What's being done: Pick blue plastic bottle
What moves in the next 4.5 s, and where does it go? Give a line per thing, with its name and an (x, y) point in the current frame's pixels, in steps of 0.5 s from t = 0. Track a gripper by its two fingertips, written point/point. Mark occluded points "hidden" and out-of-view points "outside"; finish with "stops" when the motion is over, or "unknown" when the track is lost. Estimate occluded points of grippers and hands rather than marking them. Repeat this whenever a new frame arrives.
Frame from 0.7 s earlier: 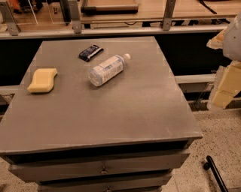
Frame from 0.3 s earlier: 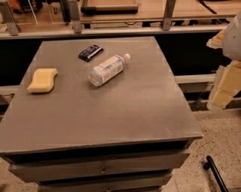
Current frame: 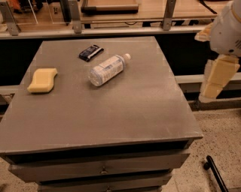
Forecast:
clear plastic bottle with blue label: (108, 70) (108, 70) (108, 70) (108, 70) (108, 70) (109, 70) (111, 71) (114, 71) (125, 66) (140, 56)
robot gripper: (204, 100)/(196, 38) (182, 87)/(163, 32) (163, 78)/(134, 35) (148, 74)/(112, 40) (139, 77)/(102, 46) (131, 81)/(96, 54) (124, 83)/(98, 61) (117, 84)/(100, 68) (124, 80)/(110, 63) (136, 71)/(124, 51)

